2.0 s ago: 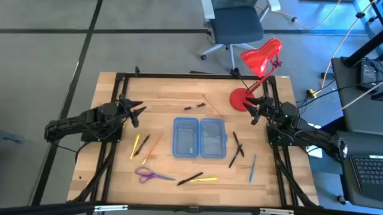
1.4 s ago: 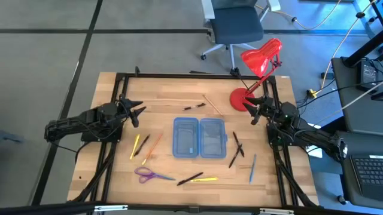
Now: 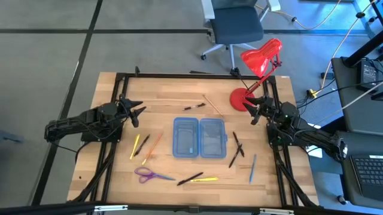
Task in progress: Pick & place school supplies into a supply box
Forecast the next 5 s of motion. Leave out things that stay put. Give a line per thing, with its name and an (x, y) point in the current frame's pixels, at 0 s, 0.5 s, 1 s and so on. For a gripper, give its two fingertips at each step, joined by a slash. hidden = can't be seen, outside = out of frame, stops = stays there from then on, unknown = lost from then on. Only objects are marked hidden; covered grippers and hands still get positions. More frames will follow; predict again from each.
robot's left gripper: (143, 103)/(146, 107) (143, 103)/(146, 107) (143, 103)/(146, 107) (143, 103)/(146, 107) (143, 103)/(146, 107) (144, 103)/(146, 107) (147, 103)/(149, 107) (155, 109)/(156, 114) (148, 95)/(152, 98) stops

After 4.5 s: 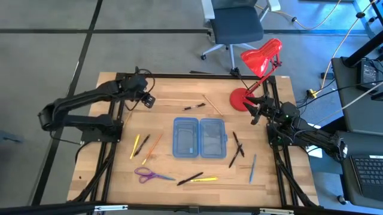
black and clear pen: (194, 107) (194, 107) (194, 107) (194, 107) (194, 107) (194, 107) (194, 107) (194, 107) (189, 107) (186, 134) (187, 142)
robot's left gripper: (146, 94)/(150, 97) (146, 93)/(150, 96) (165, 90)/(167, 94) (185, 100)/(187, 103) (195, 104)/(196, 107) (193, 105)/(194, 108) (193, 107)/(193, 110) (192, 108)/(193, 108) (187, 106)/(187, 107) (185, 137)/(184, 138) (186, 142)/(185, 143)

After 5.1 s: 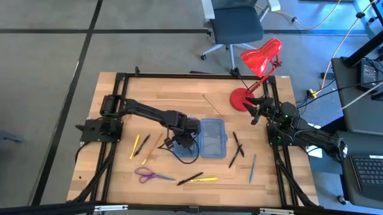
robot's left gripper: (186, 142)/(185, 142) (187, 139)/(185, 141) (188, 139)/(185, 141) (194, 125)/(191, 130) (181, 120)/(180, 125) (172, 107)/(173, 112) (164, 103)/(165, 107) (162, 102)/(164, 106) (162, 102)/(164, 105) (161, 103)/(163, 106) (161, 104)/(162, 108)
robot's right gripper: (242, 103)/(245, 98) (242, 103)/(245, 98) (242, 103)/(245, 98) (242, 103)/(245, 98) (242, 103)/(245, 98) (242, 103)/(245, 98) (243, 103)/(245, 99) (238, 104)/(239, 99) (219, 100)/(223, 96) (202, 98)/(206, 94) (201, 96)/(205, 93)

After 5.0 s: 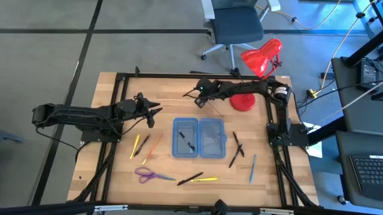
light wooden pencil: (213, 105) (213, 105) (213, 105) (214, 105) (216, 104) (220, 99) hidden hidden hidden hidden hidden
robot's right gripper: (201, 96)/(205, 93) (202, 97)/(206, 94) (201, 100)/(205, 97) (203, 100)/(204, 99) (203, 101)/(203, 100) (200, 102)/(200, 102) (221, 95)/(221, 95) (227, 101)/(228, 100) (225, 105)/(228, 100) (225, 104)/(227, 100) (225, 106)/(227, 103)

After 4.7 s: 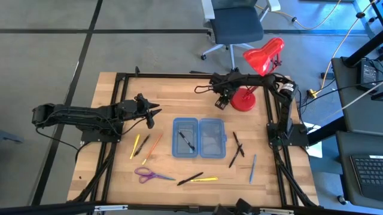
light wooden pencil: hidden hidden hidden hidden (201, 121) (193, 134) (186, 142) (183, 141) (179, 138) stops
robot's right gripper: (224, 103)/(227, 99) (224, 107)/(225, 105) (225, 106)/(225, 105) (222, 107)/(222, 107) (212, 115)/(212, 114) (196, 130)/(195, 129) (189, 133)/(188, 133) (189, 134)/(187, 133) (193, 135)/(191, 131) (234, 149)/(234, 145) (237, 156)/(236, 151)

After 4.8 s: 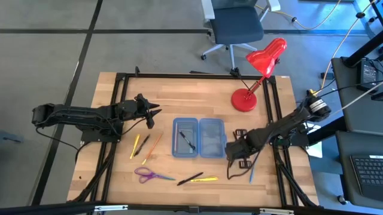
black pen: (236, 156) hidden hidden hidden hidden hidden (185, 134) (187, 134) (190, 137) stops
robot's right gripper: (239, 153)/(238, 149) (235, 159)/(234, 151) (237, 158)/(233, 152) (238, 156)/(236, 152) (239, 150)/(238, 149) (218, 144)/(218, 143) (184, 135)/(184, 134) (187, 136)/(188, 135) (189, 138)/(191, 135) (203, 137)/(205, 133) (240, 145)/(244, 142)

